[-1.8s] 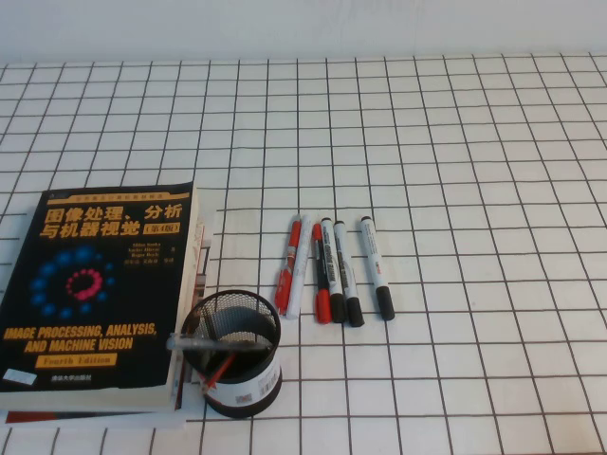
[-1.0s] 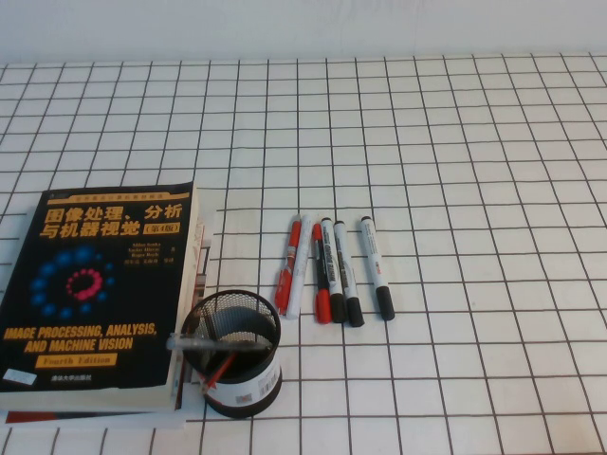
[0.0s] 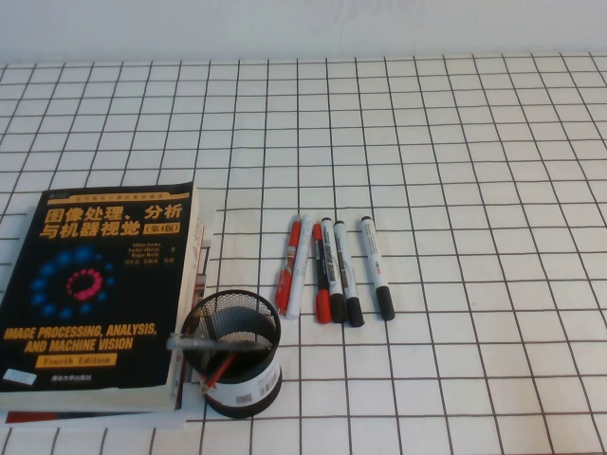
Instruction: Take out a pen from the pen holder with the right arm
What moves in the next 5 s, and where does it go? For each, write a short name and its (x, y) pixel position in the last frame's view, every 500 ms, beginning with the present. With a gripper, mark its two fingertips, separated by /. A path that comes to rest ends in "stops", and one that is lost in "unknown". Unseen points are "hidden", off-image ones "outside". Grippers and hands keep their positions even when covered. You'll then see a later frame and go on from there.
red pencil: (224, 367) (224, 367) (224, 367) (224, 367) (224, 367) (224, 367) (224, 367) (225, 367) (225, 369) (227, 369) (236, 357)
translucent grey pen: (219, 344) (219, 344) (219, 344) (219, 344) (219, 344) (219, 344) (219, 344) (219, 344) (212, 349) (208, 355) (212, 358)
black robot gripper: outside outside outside outside (334, 311)/(345, 301) (285, 340)/(305, 318) (236, 370)/(266, 335) (187, 399)/(226, 352) (195, 390)/(217, 353) (202, 375)/(211, 351) (204, 351)/(217, 340)

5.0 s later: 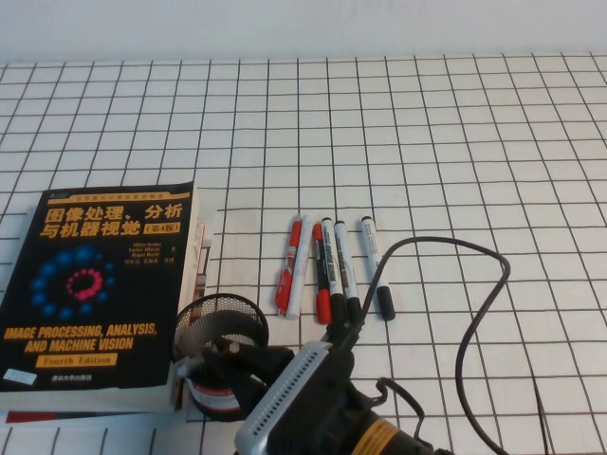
red pencil: (236, 357) (260, 312) (357, 239) (376, 312) (386, 290) (373, 283) (364, 276) stops
translucent grey pen: (212, 358) (211, 359) (236, 364) stops
black robot gripper: (204, 351)/(217, 340) (227, 278)/(242, 264) (344, 219)/(360, 207) (365, 277)/(374, 265) (368, 246)/(385, 242) (356, 240)/(371, 238) (345, 236)/(362, 233) (340, 229)/(370, 224) (374, 218)/(398, 212) (514, 277)/(534, 276) outside

